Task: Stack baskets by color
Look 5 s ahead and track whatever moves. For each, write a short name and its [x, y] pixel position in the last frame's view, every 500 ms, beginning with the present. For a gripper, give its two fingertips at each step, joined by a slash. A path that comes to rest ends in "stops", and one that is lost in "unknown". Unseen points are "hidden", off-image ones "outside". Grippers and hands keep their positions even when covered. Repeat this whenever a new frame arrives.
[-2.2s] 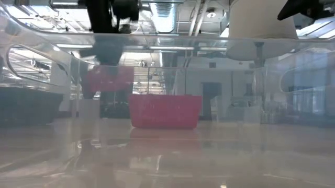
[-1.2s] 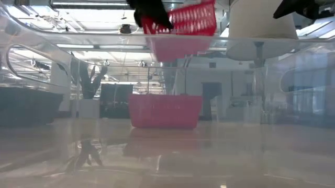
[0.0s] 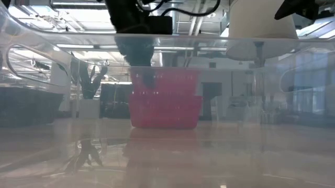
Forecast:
red plastic basket: [164, 85] [168, 86] [165, 103] [164, 108] stops
clear plastic bin: [167, 107] [167, 107] [167, 107] [167, 107] [167, 107] [169, 108] [172, 109] [172, 109] [172, 109] [177, 109] [200, 73]
robot's left gripper: [152, 85]/[152, 85] [154, 86]/[154, 86] [154, 86]/[153, 85] [158, 40]/[151, 20] [150, 88]/[138, 75] [153, 82]/[152, 81] [181, 2]/[181, 2] [182, 7]/[182, 5] [182, 46]/[182, 26] [157, 102]/[157, 99] [172, 79]/[172, 79]
robot's right gripper: [274, 16]/[275, 17] [274, 16]/[274, 17] [274, 16]/[274, 16] [274, 16]/[274, 16] [275, 17]/[275, 17] [276, 16]/[276, 17] [275, 16]/[275, 16] [275, 16]/[275, 16] [277, 15]/[277, 15] [281, 14]/[281, 15] [283, 13]/[283, 13]

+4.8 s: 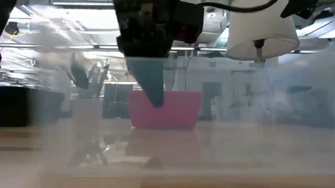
clear plastic bin: [184, 109] [222, 19] [177, 33] [172, 58] [168, 83] [166, 100] [166, 104] hidden hidden hidden hidden
clear plastic bin: [237, 109] [237, 109] [237, 109] [237, 109] [237, 109] [237, 109] [237, 109] [237, 109] [237, 109] [241, 108] [249, 96]
robot's left gripper: [156, 104]/[156, 104] [186, 30]/[186, 30] [167, 43]/[167, 43] [165, 70]/[165, 70] [166, 79]/[166, 79] [163, 89]/[163, 89] [162, 90]/[162, 89] [162, 70]/[163, 65] [150, 58]/[151, 47] [135, 46]/[137, 38] [133, 47]/[135, 37]
robot's right gripper: [281, 14]/[281, 15] [285, 10]/[284, 10] [268, 8]/[268, 9] [254, 21]/[254, 21] [251, 24]/[252, 24] [252, 23]/[252, 23] [253, 24]/[254, 24] [238, 50]/[241, 54] [231, 98]/[235, 97] [234, 114]/[236, 112] [242, 104]/[242, 104]

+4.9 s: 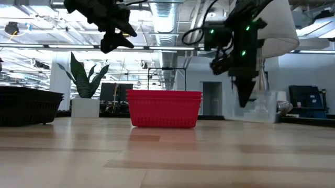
clear plastic bin: [250, 105] [246, 58] [204, 33] [182, 47] [166, 57] [159, 57] [158, 53] [154, 46] [152, 40] [149, 61] [149, 66]
robot's left gripper: [133, 46]/[135, 36] [135, 47]/[138, 38] [141, 35]/[145, 26] [130, 30]/[138, 22] [132, 43]/[140, 37] [126, 60]/[134, 57] [130, 60]/[131, 59] [136, 58]/[136, 58] [143, 38]/[143, 37] [152, 57]/[152, 57] [164, 53]/[164, 53]
robot's right gripper: [240, 109]/[240, 109] [239, 64]/[239, 64] [209, 39]/[209, 39] [189, 58]/[189, 58] [174, 66]/[174, 66] [170, 59]/[170, 59] [163, 55]/[163, 55] [155, 31]/[148, 26] outside outside [230, 2]/[231, 13]

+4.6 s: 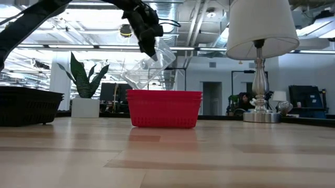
clear plastic bin: [149, 65] [149, 66] [149, 67] [149, 78] [148, 91] [148, 102] stops
robot's left gripper: [155, 59]/[155, 59] [163, 53]/[163, 53] [159, 60]/[159, 60] [157, 65]/[157, 64] [154, 67]/[155, 66] [159, 45]/[160, 42] [144, 10]/[144, 9] outside [120, 21]/[120, 19] [114, 26]/[114, 25] [98, 21]/[97, 19]
robot's right gripper: outside [230, 7]/[231, 17] [222, 5]/[223, 15] [222, 5]/[223, 15] [222, 5]/[223, 15] outside/[215, 4] outside outside/[239, 7] [256, 20]/[256, 21] [266, 33]/[266, 34] [267, 41]/[266, 41]

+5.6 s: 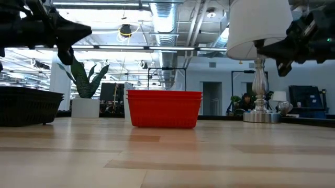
robot's left gripper: [92, 31]/[91, 29] [94, 44]/[93, 43] [93, 51]/[92, 50] stops
robot's right gripper: [259, 46]/[259, 46] [258, 52]/[257, 53] [259, 53]/[259, 53] stops

